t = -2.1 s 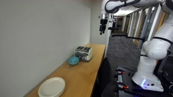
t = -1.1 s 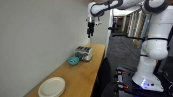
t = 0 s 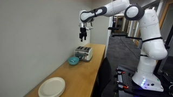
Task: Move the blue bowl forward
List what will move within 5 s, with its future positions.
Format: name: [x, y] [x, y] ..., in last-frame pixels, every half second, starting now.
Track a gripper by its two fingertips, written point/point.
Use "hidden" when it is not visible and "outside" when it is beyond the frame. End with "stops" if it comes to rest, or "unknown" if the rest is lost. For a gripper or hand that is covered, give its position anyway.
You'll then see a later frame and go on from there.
blue bowl: [74, 61] [74, 61] [74, 61] [74, 61] [74, 61] [74, 61] [74, 61] [73, 61] [72, 62] [72, 63] [69, 64]
white marker with blue cap: [73, 61] [73, 61] [73, 61] [73, 61] [73, 61] [73, 61] [73, 61] [72, 62] [72, 63] [71, 64] [69, 65]
gripper: [85, 40]/[82, 42] [81, 48]/[77, 48] [81, 54]/[75, 54] [83, 57]/[76, 57] [83, 60]/[77, 59] [82, 61]/[77, 60] [81, 61]/[77, 61] [79, 61]/[78, 61] [78, 62]/[78, 62] [78, 62]/[78, 62] [76, 63]/[76, 63]

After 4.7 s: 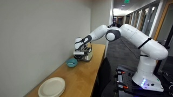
blue bowl: [72, 63] [69, 65] [69, 66] [75, 68] [78, 70] [81, 70] [81, 70] [80, 71] [77, 73] stops
white marker with blue cap: [71, 64] [68, 66] [69, 67] [75, 68] [78, 71] [80, 71] [80, 71] [80, 72] [77, 74] stops
gripper: [78, 62]/[78, 62] [74, 64]/[74, 64] [75, 66]/[75, 65] [82, 66]/[81, 66] [85, 69]/[84, 69] [89, 70]/[89, 70] [88, 69]/[88, 69] [87, 70]/[87, 70] [84, 70]/[83, 70] [84, 70]/[81, 70] [84, 68]/[77, 69]

